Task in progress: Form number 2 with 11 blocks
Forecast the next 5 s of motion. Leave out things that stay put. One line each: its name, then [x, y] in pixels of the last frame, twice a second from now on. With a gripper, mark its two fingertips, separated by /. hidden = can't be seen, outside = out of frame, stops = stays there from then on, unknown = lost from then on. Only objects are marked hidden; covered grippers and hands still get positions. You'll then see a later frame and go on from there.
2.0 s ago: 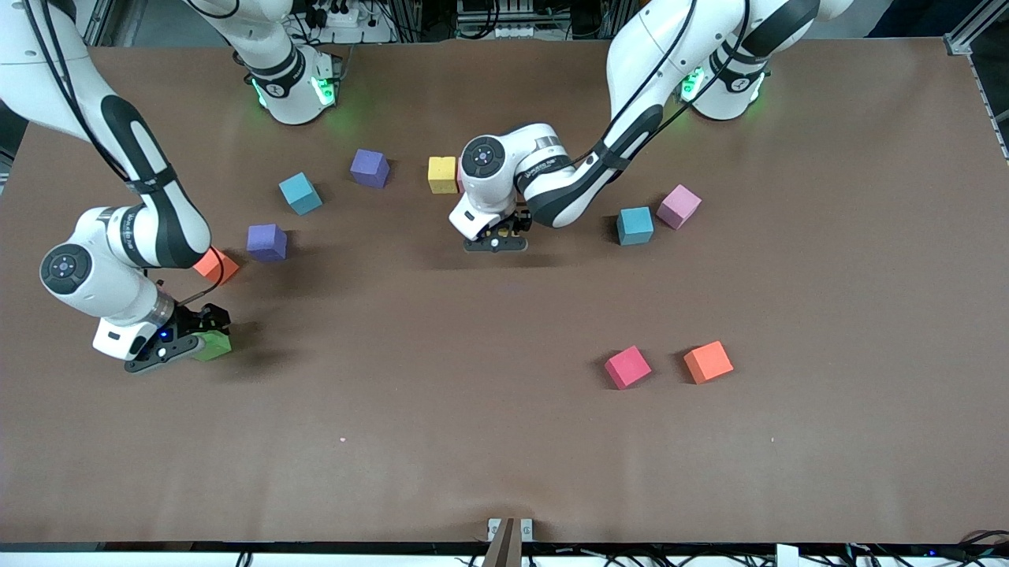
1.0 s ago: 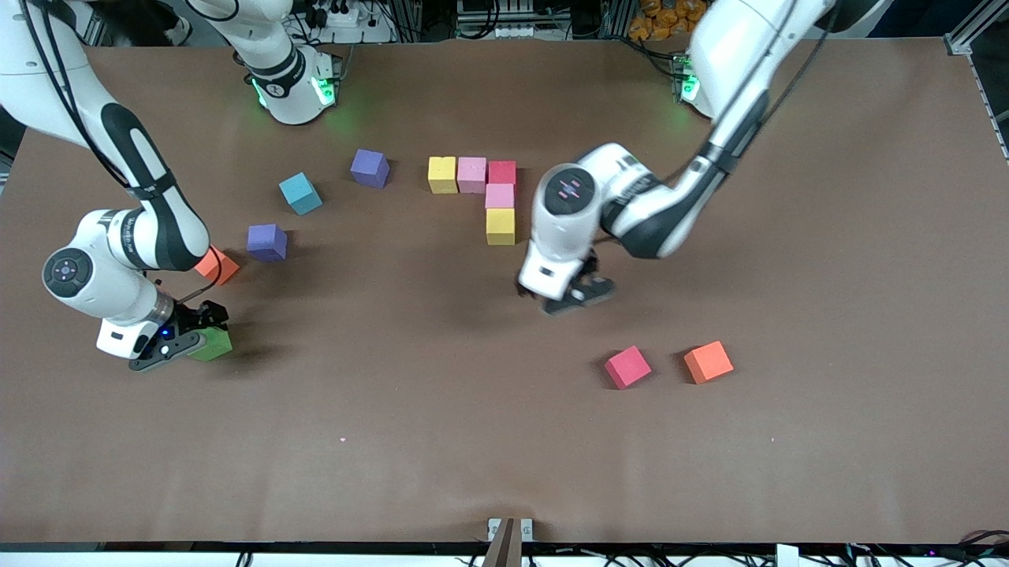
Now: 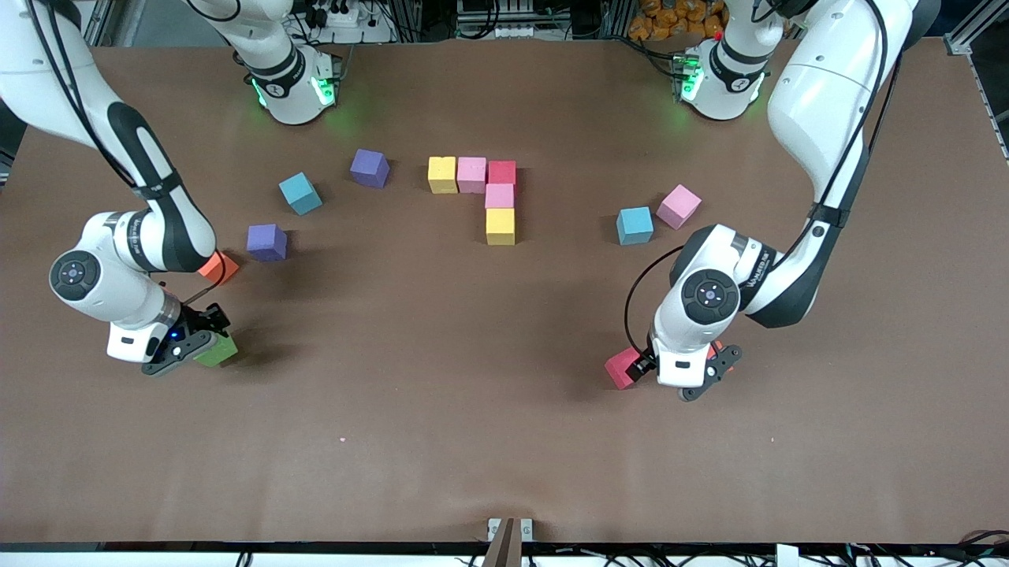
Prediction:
green block: [214, 348] [284, 328] [355, 307] [407, 282] [440, 252] [459, 239] [465, 234] stops
robot's left gripper: [639, 372]/[671, 342] [637, 381]/[668, 352] [616, 383]/[647, 356] [611, 381]/[642, 355] [616, 381]/[636, 364] [622, 378]/[640, 359] [633, 382]/[649, 359] stops
robot's right gripper: [198, 349]/[222, 335] [249, 345]/[269, 324] [330, 330]/[341, 305] [418, 286]/[421, 262] [433, 261]/[435, 237] [451, 251]/[452, 228] [460, 243]/[460, 221] stops

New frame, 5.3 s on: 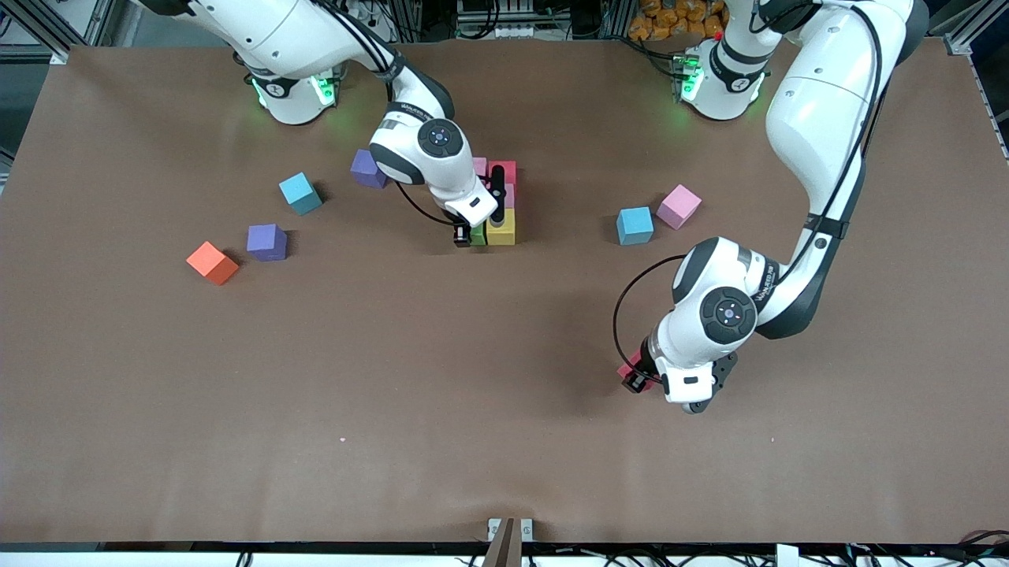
red block: [638, 372] [638, 371] [635, 369] [629, 366] [618, 353] [611, 339] [576, 312] [516, 264] [474, 224] [448, 215] [440, 223]
robot's left gripper: [631, 380]/[647, 358] [631, 378]/[647, 356] [630, 378]/[647, 356] [626, 376]/[642, 354] [607, 360]/[622, 336] [605, 353]/[618, 328] [573, 325]/[581, 298] [514, 278]/[519, 251] [468, 222]/[469, 197] [443, 230]/[442, 206] [435, 234]/[434, 211]
robot's right gripper: [466, 242]/[466, 220] [469, 242]/[469, 221] [471, 247]/[471, 215] [469, 250]/[470, 215] [466, 249]/[467, 213] [460, 242]/[461, 205] [377, 281]/[383, 241] [285, 306]/[302, 263] [204, 329]/[233, 290] [192, 311]/[224, 278] [170, 291]/[199, 259]

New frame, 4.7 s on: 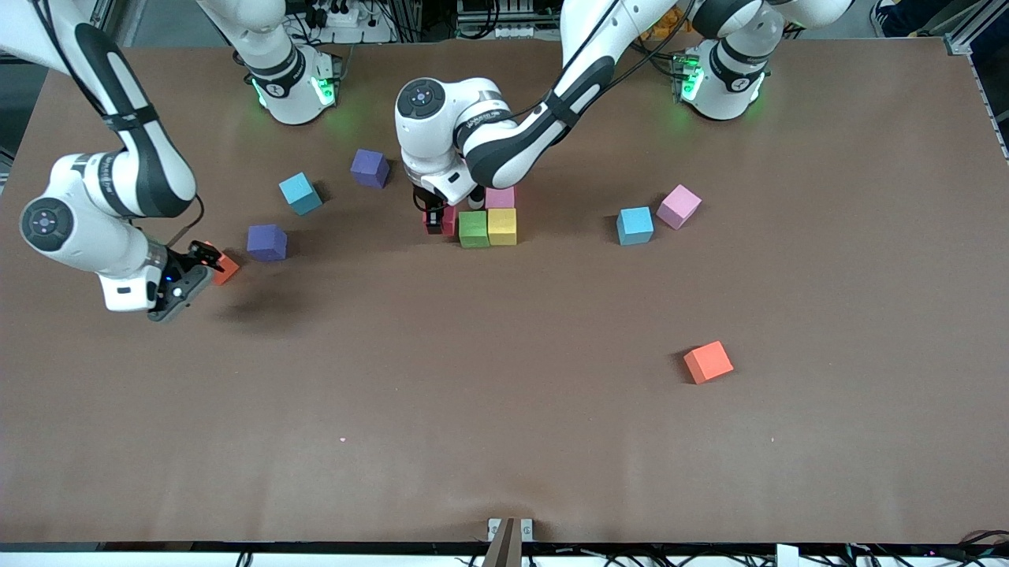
orange block: [213, 263] [213, 263] [214, 264] [214, 265] [215, 265] [215, 266] [212, 277] [230, 289] [274, 289] [347, 274] [416, 261]
robot's left gripper: [437, 230]/[436, 207] [436, 236]/[435, 212] [435, 232]/[435, 210] [437, 236]/[437, 214] [438, 238]/[437, 216] [439, 239]/[439, 217] [438, 244]/[438, 210] [433, 237]/[433, 201] [473, 262]/[468, 223] [569, 329]/[557, 286] [674, 375]/[653, 332]
robot's right gripper: [186, 301]/[217, 270] [179, 287]/[206, 254] [202, 284]/[225, 250] [199, 284]/[222, 250] [196, 275]/[219, 243] [204, 273]/[218, 252] [195, 287]/[210, 265] [211, 296]/[230, 275] [256, 293]/[278, 275] [333, 272]/[359, 262] [413, 252]/[438, 248]

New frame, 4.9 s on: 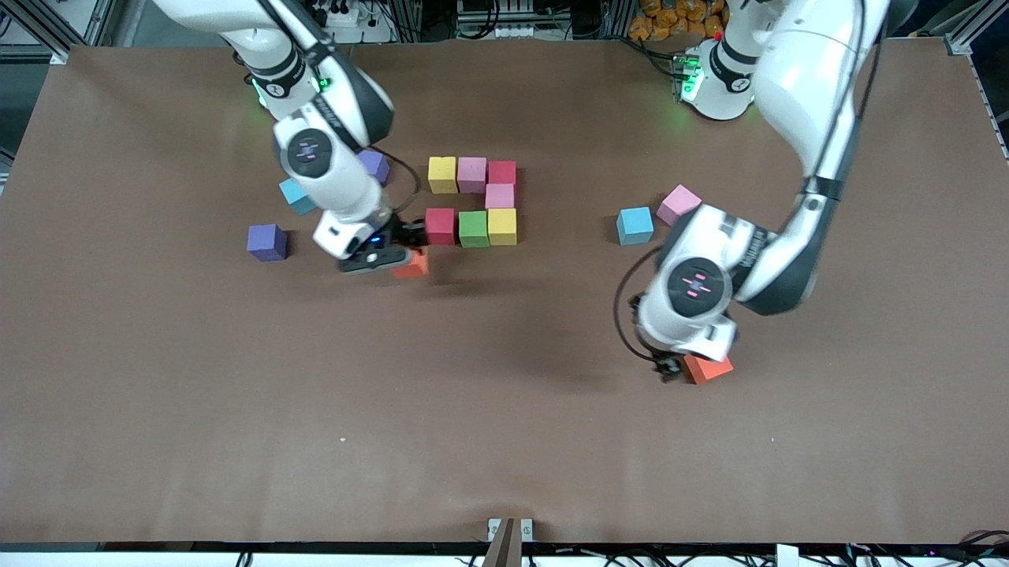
orange block: [410, 261] [438, 261] stops
orange block: [708, 362] [708, 362] [708, 362] [708, 362] [708, 362] [708, 362] [706, 364] [692, 363] [665, 355] [609, 331] [587, 323]
robot's left gripper: [660, 368]/[640, 325] [706, 385]/[683, 343] [718, 382]/[696, 342] [716, 380]/[695, 341] [717, 381]/[696, 342] [716, 381]/[696, 344] [716, 377]/[702, 353] [702, 378]/[688, 352] [675, 370]/[664, 343] [613, 349]/[609, 321] [582, 335]/[582, 308]
robot's right gripper: [397, 256]/[422, 251] [425, 258]/[449, 255] [424, 260]/[449, 258] [426, 258]/[450, 256] [426, 257]/[450, 255] [426, 257]/[450, 256] [419, 256]/[455, 254] [415, 261]/[455, 259] [372, 277]/[417, 277] [289, 296]/[335, 291] [252, 272]/[298, 263]

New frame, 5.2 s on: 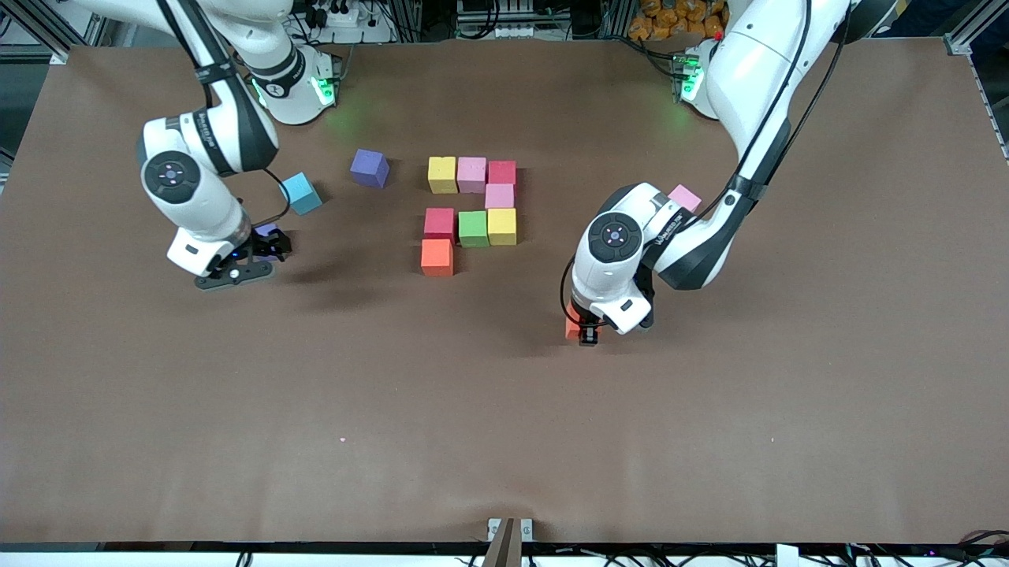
purple block: [266, 243] [266, 243] [266, 243] [266, 243] [266, 244] [269, 254] [302, 269] [358, 283] [417, 300] [433, 300] [433, 296]
robot's right gripper: [234, 268]/[280, 258] [240, 259]/[282, 248] [238, 254]/[279, 243] [238, 249]/[277, 239] [240, 245]/[276, 240] [255, 251]/[278, 247] [277, 271]/[302, 266] [343, 280]/[369, 275] [403, 298]/[428, 297] [421, 298]/[445, 297] [424, 292]/[448, 292]

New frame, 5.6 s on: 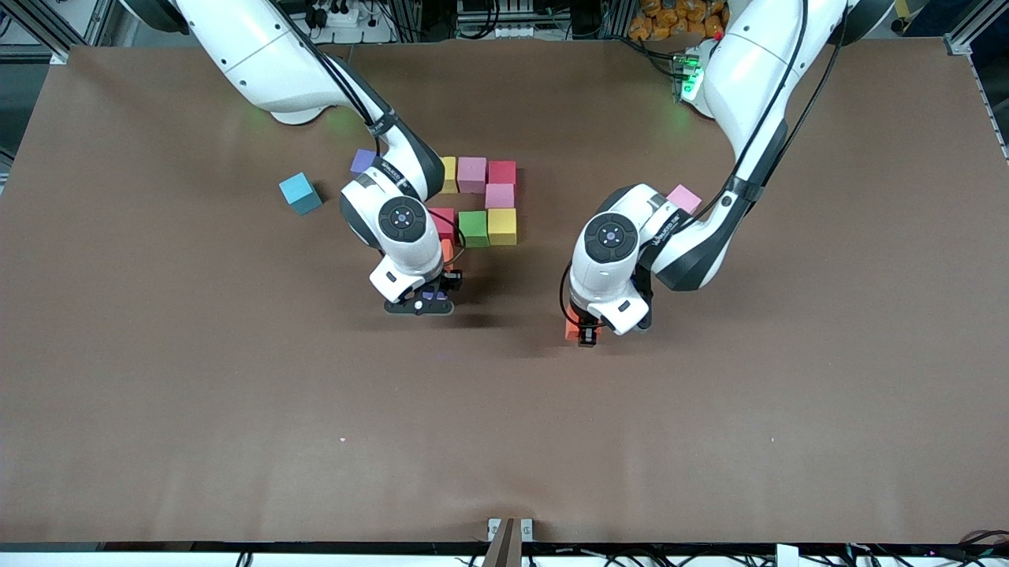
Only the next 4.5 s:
orange block: [582, 321] [582, 321] [580, 322] [578, 322] [576, 323] [569, 321] [561, 320] [549, 316] [514, 303] [490, 298]
robot's left gripper: [584, 338]/[584, 311] [583, 338]/[584, 311] [583, 338]/[584, 311] [578, 338]/[579, 311] [575, 338]/[576, 311] [575, 338]/[576, 311] [571, 339]/[572, 312] [549, 329]/[551, 303] [512, 314]/[514, 288] [487, 309]/[489, 284]
robot's right gripper: [420, 291]/[444, 292] [420, 291]/[444, 291] [421, 290]/[445, 291] [422, 289]/[446, 290] [424, 288]/[448, 288] [415, 286]/[456, 286] [418, 279]/[460, 279] [389, 271]/[436, 275] [283, 262]/[336, 267] [150, 252]/[209, 256]

